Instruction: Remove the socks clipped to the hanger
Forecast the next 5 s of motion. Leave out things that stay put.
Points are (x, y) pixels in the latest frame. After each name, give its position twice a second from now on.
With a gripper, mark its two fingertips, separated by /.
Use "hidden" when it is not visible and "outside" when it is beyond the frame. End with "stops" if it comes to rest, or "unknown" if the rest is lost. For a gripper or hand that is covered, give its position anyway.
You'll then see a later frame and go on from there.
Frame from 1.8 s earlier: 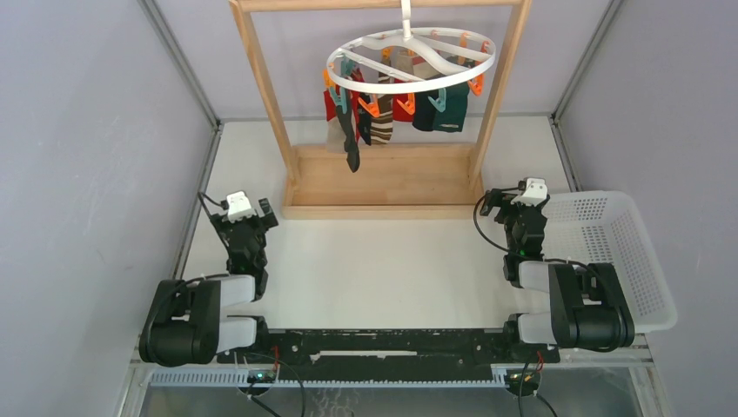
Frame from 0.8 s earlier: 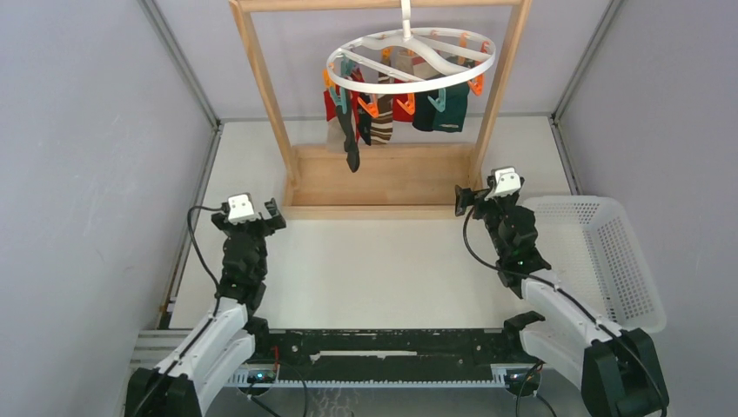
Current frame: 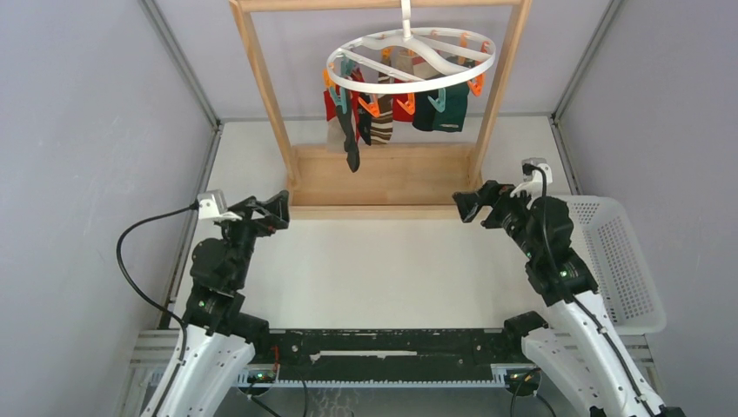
white plastic basket: (592, 265) (592, 265) (592, 265) (592, 265) (590, 264) (582, 259) (537, 245) (470, 246) (418, 265) (402, 259) (402, 259)
robot's left gripper: (256, 196)/(286, 190) (271, 207)/(299, 196) (281, 215)/(307, 202) (284, 215)/(310, 203) (288, 219)/(313, 208) (291, 220)/(316, 210) (292, 221)/(316, 211) (290, 222)/(316, 213) stops
robot's right gripper: (457, 193)/(485, 194) (478, 215)/(505, 227) (485, 212)/(510, 224) (509, 215)/(538, 231) (509, 222)/(533, 235) (522, 227)/(522, 227) (477, 214)/(481, 213) (415, 267)/(418, 264) (364, 292)/(366, 288) (346, 299)/(352, 279) (406, 221)/(423, 215)

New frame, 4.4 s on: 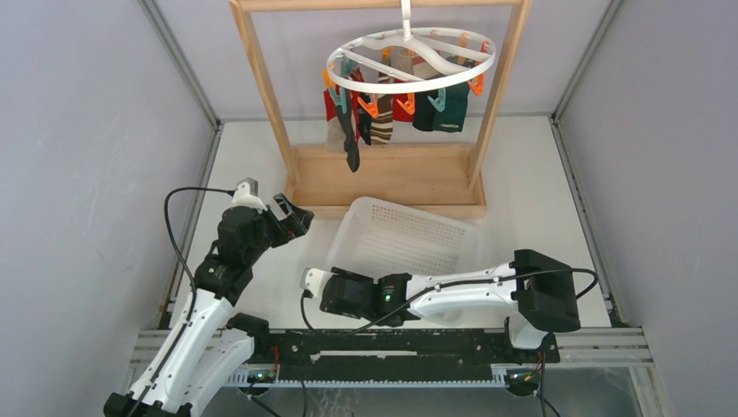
white plastic basket: (402, 259) (402, 259) (402, 259) (402, 259) (398, 256) (382, 251) (371, 252) stops
robot's left gripper: (284, 224)/(310, 213) (285, 225)/(311, 214) (298, 216)/(328, 209) (301, 214)/(331, 208) (304, 222)/(334, 217) (301, 223)/(331, 217) (292, 231)/(324, 224) (284, 186)/(318, 179) (269, 162)/(307, 156) (262, 152)/(300, 144) (272, 135)/(307, 130)
robot's right gripper: (346, 298)/(352, 280) (395, 226)/(408, 219) (468, 233)/(494, 237) (463, 249)/(487, 255) (454, 236)/(475, 240) (436, 215)/(455, 215) (422, 222)/(453, 218) (451, 187)/(485, 187) (465, 169)/(497, 169) (460, 122)/(494, 117) (396, 160)/(430, 141)

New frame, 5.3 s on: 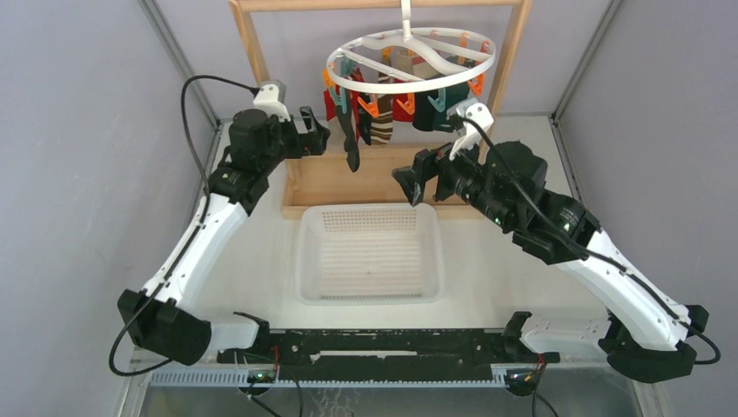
beige sock with red cuff: (336, 121) (336, 121) (335, 121) (326, 119) (326, 127) (332, 138) (345, 139) (360, 138) (368, 140) (373, 141) (380, 149)
dark grey sock: (348, 136) (348, 136) (348, 136) (345, 134) (352, 140) (371, 146) (381, 147) (389, 145) (397, 141) (405, 134) (423, 128)
brown striped sock: (382, 109) (382, 109) (382, 109) (377, 110) (375, 110) (366, 111) (360, 112) (357, 112) (355, 114) stops
robot's left gripper: (294, 132)/(327, 131) (316, 114)/(345, 117) (333, 114)/(336, 114) (327, 109)/(328, 109) (322, 115)/(322, 115) (321, 124)/(322, 124) (340, 124)/(340, 124) (357, 122)/(358, 122) (363, 123)/(363, 124) (360, 120)/(377, 129) (332, 112)/(373, 129)
robot's right gripper: (395, 170)/(430, 152) (409, 186)/(441, 174) (417, 187)/(447, 177) (431, 178)/(461, 171) (442, 171)/(472, 167) (450, 169)/(479, 168) (447, 172)/(475, 170) (406, 169)/(433, 161) (391, 142)/(416, 135) (413, 128)/(413, 128) (436, 114)/(436, 114)

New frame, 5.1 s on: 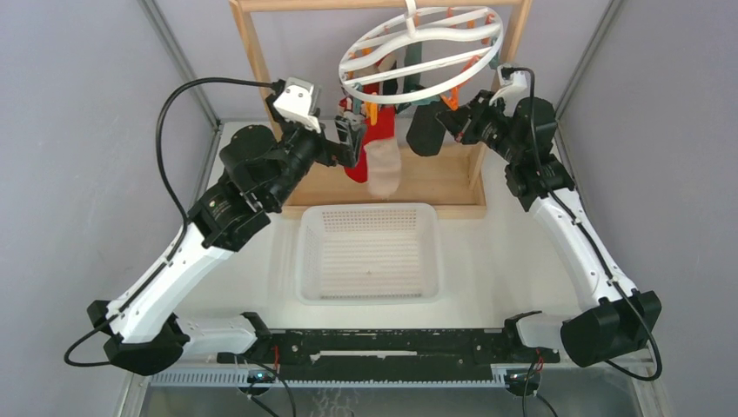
round white clip hanger: (420, 55) (423, 54) (416, 52) (412, 48) (410, 44) stops
beige sock with red cuff: (382, 151) (390, 153) (428, 148) (444, 137) (447, 130) (449, 130) (451, 132) (449, 134) (447, 134) (451, 131) (464, 116)
dark grey sock: (428, 127) (437, 121) (462, 106) (471, 95) (475, 87) (476, 86) (475, 88) (475, 97) (476, 100) (476, 81) (472, 67)
brown striped sock: (351, 116) (354, 109) (351, 134) (362, 150) (372, 150) (373, 152) (369, 154) (364, 157) (372, 164) (395, 167) (419, 159)
robot's left gripper: (321, 109)/(363, 124) (296, 111)/(339, 118) (294, 123)/(335, 127) (310, 138)/(346, 142) (334, 136)/(367, 143) (336, 131)/(368, 137) (362, 147)/(363, 147) (354, 140)/(356, 141) (371, 140)/(373, 140) (395, 129)/(397, 130) (424, 116)/(426, 118)
robot's right gripper: (440, 113)/(440, 113) (455, 105)/(455, 105) (475, 95)/(475, 95) (474, 90)/(474, 90) (473, 88)/(473, 88) (475, 88)/(475, 88) (475, 89)/(475, 89) (473, 89)/(481, 102) (484, 109)/(501, 121) (492, 129)/(510, 144) (497, 134)/(514, 149)

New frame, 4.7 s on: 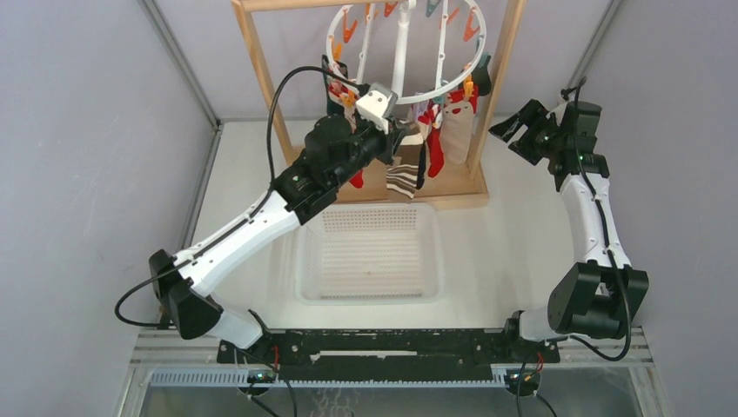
beige sock with red cuff: (458, 124) (466, 109) (462, 93) (464, 97) (463, 111) (459, 119) (454, 126) stops
dark grey sock: (480, 77) (468, 59) (460, 42) (463, 43) (469, 51) (476, 64) (477, 74) stops
brown striped sock: (404, 160) (430, 156) (447, 141) (413, 148) (390, 154) (382, 150) (378, 147) (375, 146) (371, 153) stops
robot's left gripper: (407, 126)/(409, 127) (439, 108)/(441, 109) (449, 101)/(452, 103) (423, 106)/(440, 117) (373, 106)/(412, 127) (306, 134)/(347, 143) (275, 168)/(312, 165) (278, 180)/(311, 173) (280, 189)/(311, 181) (286, 198)/(308, 192) (289, 202)/(305, 198)
robot's right gripper: (493, 129)/(511, 144) (498, 134)/(515, 150) (500, 135)/(517, 151) (499, 139)/(516, 155) (494, 147)/(511, 163) (476, 168)/(497, 180) (469, 180)/(490, 187) (471, 184)/(490, 191) (477, 188)/(496, 194) (478, 192)/(493, 197) (478, 192)/(490, 196)

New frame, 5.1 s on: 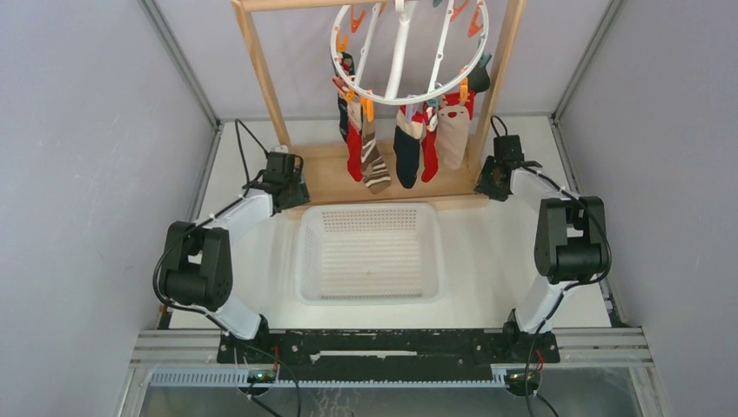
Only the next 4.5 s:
round white clip hanger: (409, 43) (410, 49) (412, 56) stops
beige sock with red cuff: (453, 131) (455, 135) (455, 141) stops
dark grey sock: (479, 77) (480, 82) (482, 89) (483, 95) stops
robot's left gripper: (289, 202)/(305, 198) (288, 209)/(302, 205) (286, 218)/(300, 214) (286, 219)/(301, 215) (271, 210)/(296, 202) (267, 207)/(288, 198) (270, 208)/(290, 200) (274, 206)/(289, 200) (277, 208)/(291, 203) (277, 217)/(293, 211)
robot's right gripper: (479, 192)/(490, 197) (480, 202)/(489, 206) (478, 216)/(487, 220) stops

